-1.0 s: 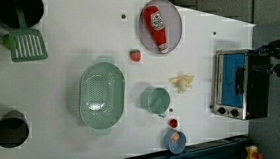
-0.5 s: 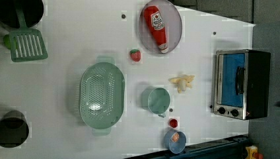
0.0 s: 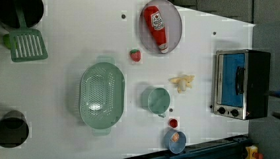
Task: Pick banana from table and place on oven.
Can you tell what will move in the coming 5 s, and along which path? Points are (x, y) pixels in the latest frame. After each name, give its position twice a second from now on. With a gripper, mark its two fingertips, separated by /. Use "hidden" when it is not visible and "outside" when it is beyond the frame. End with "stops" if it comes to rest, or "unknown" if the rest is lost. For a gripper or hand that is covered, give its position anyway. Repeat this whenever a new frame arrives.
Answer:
peeled toy banana: (182, 83) (182, 83) (182, 83) (183, 83) (185, 83) (215, 80) (245, 78) (274, 75) (278, 82) (278, 88) (271, 82)
black robot gripper: (264, 93)/(272, 114) (220, 87)/(229, 104) (194, 79)/(204, 95) (186, 81)/(194, 92) (177, 83)/(185, 90) (208, 79)/(214, 87) (239, 75)/(244, 83) (270, 71)/(274, 79) outside (276, 85)/(279, 93) (265, 81)/(269, 89)

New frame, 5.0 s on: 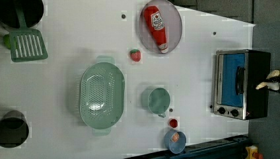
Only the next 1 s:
black robot gripper: (264, 80)/(268, 89) (270, 76)/(279, 93) outside

